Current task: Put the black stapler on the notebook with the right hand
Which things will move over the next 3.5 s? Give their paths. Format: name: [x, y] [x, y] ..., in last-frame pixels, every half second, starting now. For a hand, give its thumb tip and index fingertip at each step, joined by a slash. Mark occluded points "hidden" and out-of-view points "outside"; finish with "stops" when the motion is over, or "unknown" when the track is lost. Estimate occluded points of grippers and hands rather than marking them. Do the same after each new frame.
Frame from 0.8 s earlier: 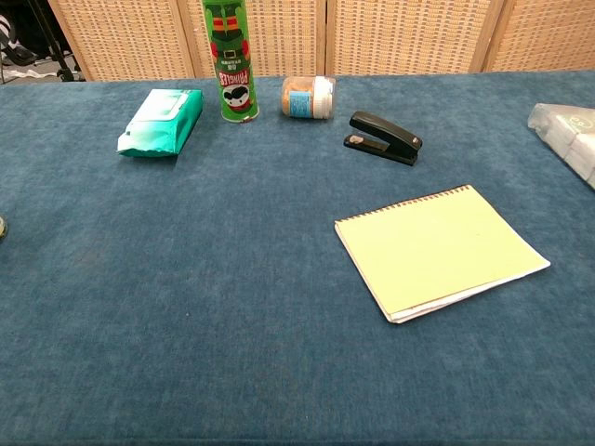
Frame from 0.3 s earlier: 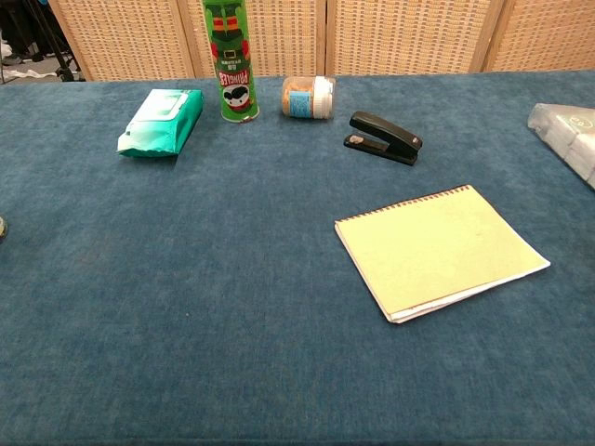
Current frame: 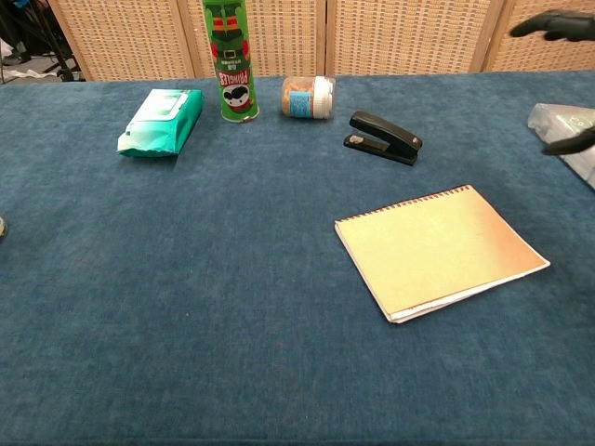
black stapler: [383, 138] [383, 138] [383, 138] [383, 123] [400, 123] [466, 185] [431, 221] [409, 235]
right hand: [544, 151]/[511, 33] [390, 139]/[381, 61] [386, 154]/[377, 115] [383, 136]/[380, 103] [400, 134]/[399, 106] [474, 200]/[463, 168] [437, 235]/[426, 203] [421, 257]/[384, 197]

